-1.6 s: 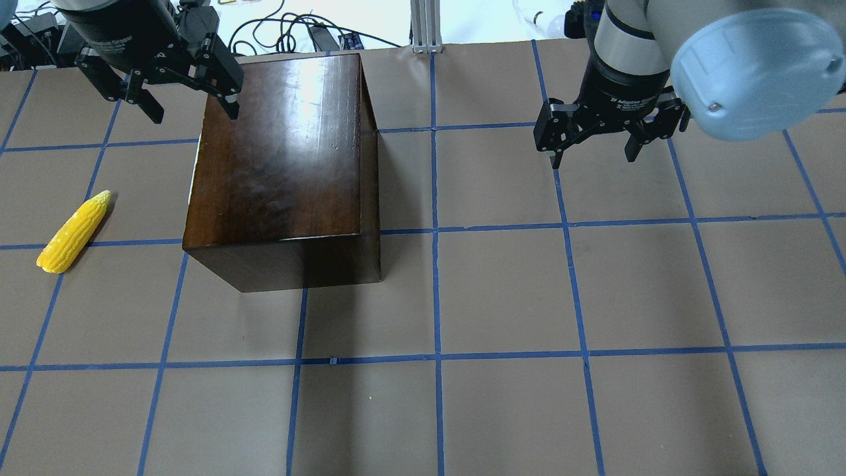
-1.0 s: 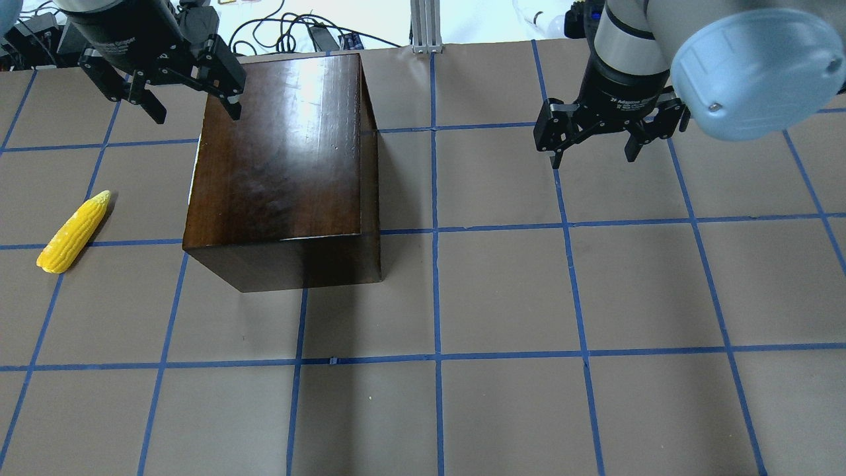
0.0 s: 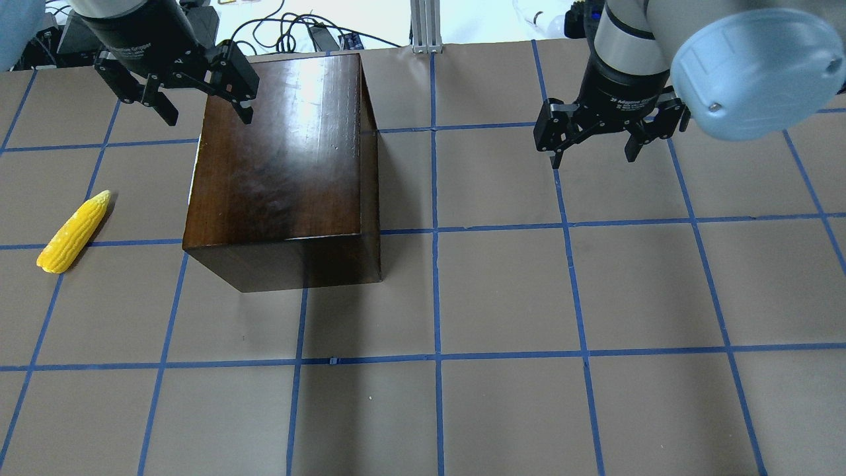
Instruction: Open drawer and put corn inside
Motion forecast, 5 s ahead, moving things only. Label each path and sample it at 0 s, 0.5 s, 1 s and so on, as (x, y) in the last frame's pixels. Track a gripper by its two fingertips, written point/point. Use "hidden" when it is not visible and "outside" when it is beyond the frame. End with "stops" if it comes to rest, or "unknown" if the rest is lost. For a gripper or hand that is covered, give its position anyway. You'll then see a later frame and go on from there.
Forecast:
robot's left gripper: (179, 120)/(247, 118) (174, 114)/(242, 111) (121, 91)/(188, 88) (101, 111)/(157, 109) (118, 145)/(165, 144) (141, 157)/(182, 155) (162, 162)/(200, 156) (163, 165)/(200, 158) (162, 169)/(198, 160) (169, 174)/(204, 164) (172, 177)/(207, 168)

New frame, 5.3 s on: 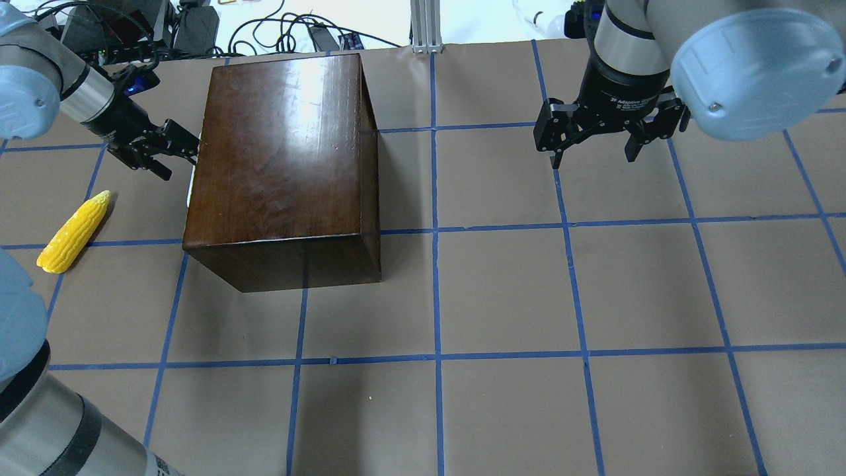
wooden drawer with pale interior: hidden (215, 175) (196, 176) (184, 177) (177, 178) stops
robot's left gripper: (171, 176)/(205, 167) (149, 176)/(185, 168) (128, 180)/(163, 171) (114, 182)/(150, 174) (103, 182)/(139, 174) (91, 177)/(128, 170) (49, 182)/(88, 186) (43, 204)/(78, 212) (55, 230)/(86, 241) (57, 234)/(88, 247) (66, 238)/(83, 245)

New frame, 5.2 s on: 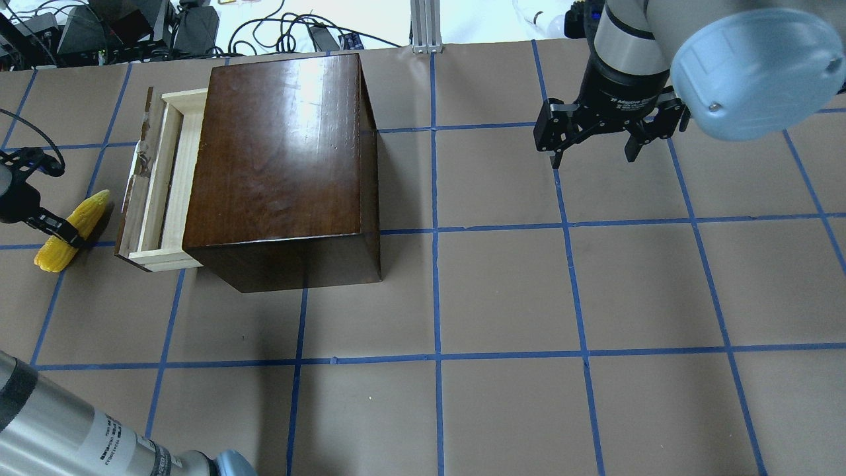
yellow corn cob: (71, 231) (65, 219) (52, 188) (85, 138) (142, 121) (162, 136) (165, 148) (180, 174) stops
robot's left gripper: (67, 238)/(80, 243) (59, 218)/(69, 223) (40, 180)/(52, 183) (83, 138)/(98, 139) (148, 133)/(162, 131) (162, 152)/(176, 151) (166, 163)/(181, 161) (149, 160)/(191, 154) (135, 150)/(184, 143) (126, 121)/(183, 115) (176, 110)/(240, 111)

